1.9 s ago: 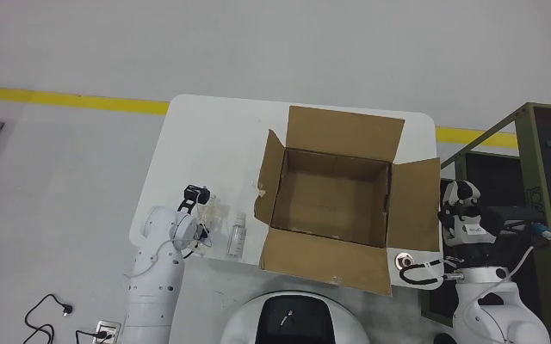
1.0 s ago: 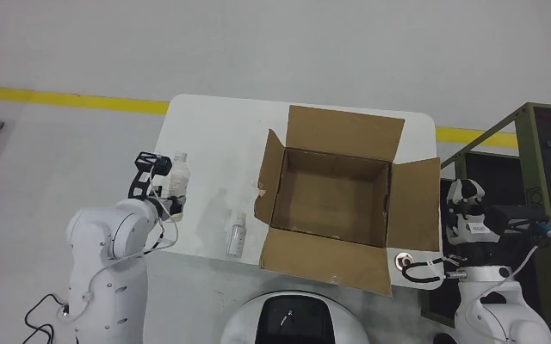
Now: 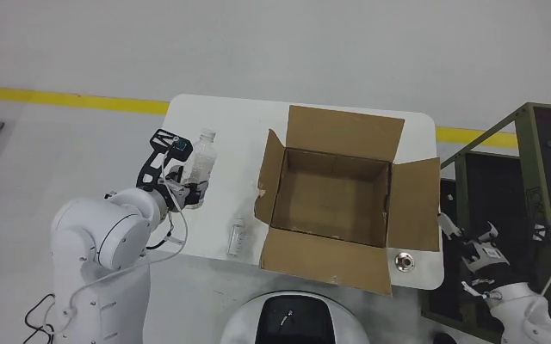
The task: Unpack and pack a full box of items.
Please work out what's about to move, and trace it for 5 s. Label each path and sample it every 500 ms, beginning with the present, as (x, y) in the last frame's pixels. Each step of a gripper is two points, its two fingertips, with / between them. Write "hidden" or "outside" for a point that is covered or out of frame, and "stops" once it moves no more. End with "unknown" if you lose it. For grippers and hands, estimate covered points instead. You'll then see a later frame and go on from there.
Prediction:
open cardboard box: (337, 199) (337, 199) (338, 199) (340, 199) (335, 198) (329, 197) stops
clear plastic water bottle: (199, 169) (210, 159) (252, 149) (292, 166) (308, 173) (319, 174) (319, 187) (317, 193) (320, 196) (306, 192) (300, 195)
robot's left gripper: (183, 175)/(207, 185) (195, 168)/(218, 180) (232, 145)/(255, 163) (285, 175)/(304, 193) (284, 175)/(304, 193) (302, 175)/(321, 194) (303, 195)/(323, 206) (302, 200)/(322, 208) (308, 201)/(329, 209) (294, 198)/(315, 204) (292, 202)/(313, 208)
robot's right gripper: (435, 216)/(476, 226) (398, 221)/(425, 228) (406, 225)/(406, 225) (408, 225)/(409, 225) (409, 225)/(409, 225) (398, 223)/(398, 223) (393, 223)/(393, 223) (394, 223)/(394, 223) (393, 223)/(393, 223) (396, 224)/(396, 224) (397, 224)/(398, 224)

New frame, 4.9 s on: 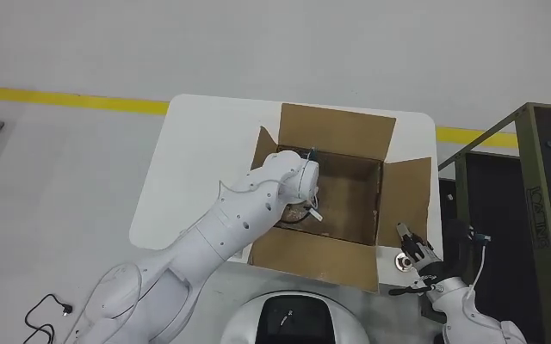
clear plastic water bottle: (300, 194) (300, 196) (304, 199) (303, 200) (304, 203) (307, 205) (309, 204) stops
robot's left gripper: (292, 201)/(313, 207) (289, 205)/(309, 210) (290, 207)/(310, 213) (286, 205)/(306, 210) (279, 196)/(323, 206) (304, 167)/(354, 185) (266, 158)/(320, 182) (246, 161)/(300, 181) (222, 160)/(276, 183) (192, 193)/(244, 212) (185, 202)/(237, 220)
robot's right gripper: (398, 224)/(398, 224) (397, 223)/(397, 223) (397, 222)/(398, 222) (398, 222)/(399, 223) (398, 223)/(398, 223) (399, 222)/(399, 222) (407, 219)/(407, 220) (406, 216)/(407, 217) (397, 211)/(422, 228) (398, 207)/(424, 225) (398, 205)/(418, 220)

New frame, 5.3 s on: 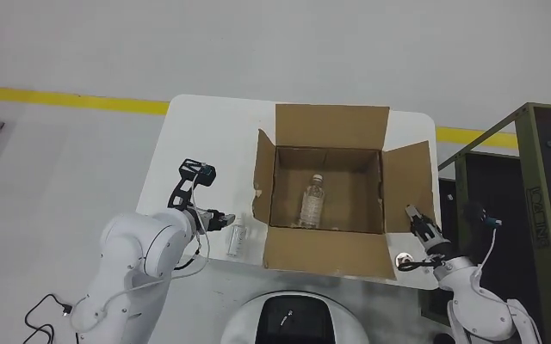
open cardboard box: (331, 191) (335, 189) (339, 187) (342, 186) (343, 187) (344, 187) (344, 187) (344, 186) (343, 186) (340, 185) (330, 186)
small white spray bottle: (237, 236) (237, 236) (237, 236) (237, 236) (237, 236) (237, 236) (237, 236) (237, 235) (237, 234) (221, 216) (209, 181)
robot's left gripper: (185, 202)/(237, 220) (199, 216)/(245, 241) (205, 232)/(246, 258) (217, 237)/(257, 252) (215, 240)/(255, 254) (217, 240)/(255, 254) (221, 241)/(251, 252) (229, 242)/(247, 248) (232, 243)/(244, 248) (217, 227)/(230, 231) (192, 191)/(208, 193)
robot's right gripper: (406, 205)/(409, 208) (416, 201)/(416, 202) (417, 202)/(417, 202) (418, 204)/(418, 204) (419, 205)/(420, 205) (421, 205)/(421, 205) (420, 204)/(420, 204) (418, 204)/(419, 204) (418, 205)/(418, 205) (418, 204)/(418, 204) (404, 208)/(404, 208)

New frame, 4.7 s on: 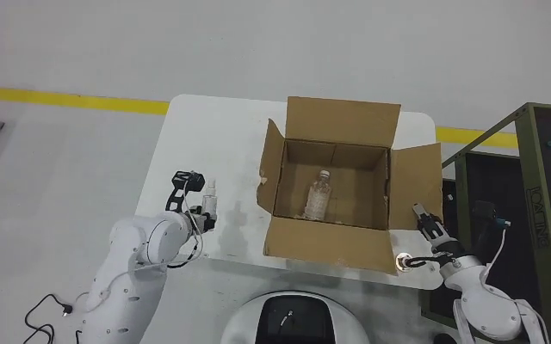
open cardboard box: (338, 185) (325, 187) (325, 189) (327, 192) (331, 196) stops
clear plastic water bottle: (318, 198) (307, 199) (307, 201) (308, 203) (311, 206) (310, 207) stops
small white spray bottle: (209, 205) (208, 165) (247, 165) (278, 164) (286, 167) (324, 184) (337, 191) (334, 193) (331, 195) (329, 200) (326, 208)
robot's left gripper: (202, 215)/(216, 218) (202, 178)/(218, 181) (233, 163)/(249, 170) (269, 175)/(283, 185) (270, 175)/(285, 186) (325, 199)/(338, 212) (317, 198)/(331, 205) (317, 199)/(331, 205) (323, 207)/(337, 211) (321, 212)/(335, 215) (317, 218)/(331, 221)
robot's right gripper: (414, 204)/(414, 205) (399, 209)/(399, 210) (400, 213)/(400, 214) (400, 216)/(400, 216) (406, 220)/(406, 220) (401, 223)/(401, 223) stops

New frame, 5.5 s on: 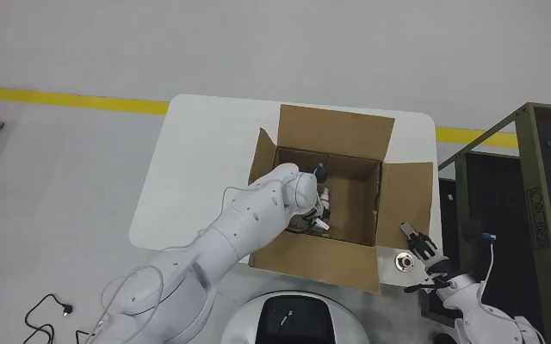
clear plastic water bottle: (303, 206) (295, 204) (289, 202) stops
small white spray bottle: (323, 211) (313, 209) stops
robot's left gripper: (314, 218)/(327, 221) (298, 210)/(335, 216) (314, 187)/(360, 200) (298, 178)/(346, 203) stops
robot's right gripper: (401, 224)/(401, 224) (399, 223)/(399, 223) (397, 222)/(402, 227) (417, 224)/(456, 235) (416, 268)/(472, 251) (416, 267)/(472, 251) (411, 265)/(454, 252) (401, 261)/(414, 256) (400, 259)/(414, 253) (397, 262)/(415, 253) (395, 265)/(415, 255)

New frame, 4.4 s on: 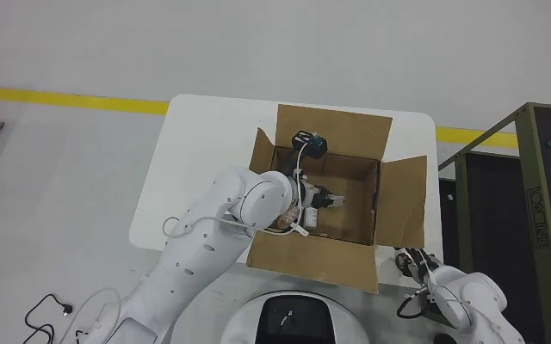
round metal flange: (405, 261) (404, 261) (406, 259) (412, 256) (419, 253) (436, 237) (461, 213) (404, 208) (361, 214) (339, 212) (333, 212)
robot's left gripper: (298, 179)/(346, 203) (298, 179)/(346, 203) (298, 179)/(346, 203) (298, 179)/(346, 203) (298, 179)/(346, 203) (298, 179)/(346, 203) (284, 153)/(337, 177) (262, 145)/(318, 162) (252, 142)/(308, 156) (240, 140)/(297, 151) (240, 140)/(297, 151)
robot's right gripper: (397, 261)/(415, 253) (395, 265)/(414, 255) (395, 265)/(414, 256) (396, 264)/(411, 257) (403, 258)/(409, 255) (452, 231)/(461, 229) (457, 210)/(467, 208) (400, 197)/(408, 192) (346, 206)/(352, 201) (326, 204)/(332, 200) (322, 205)/(327, 201)

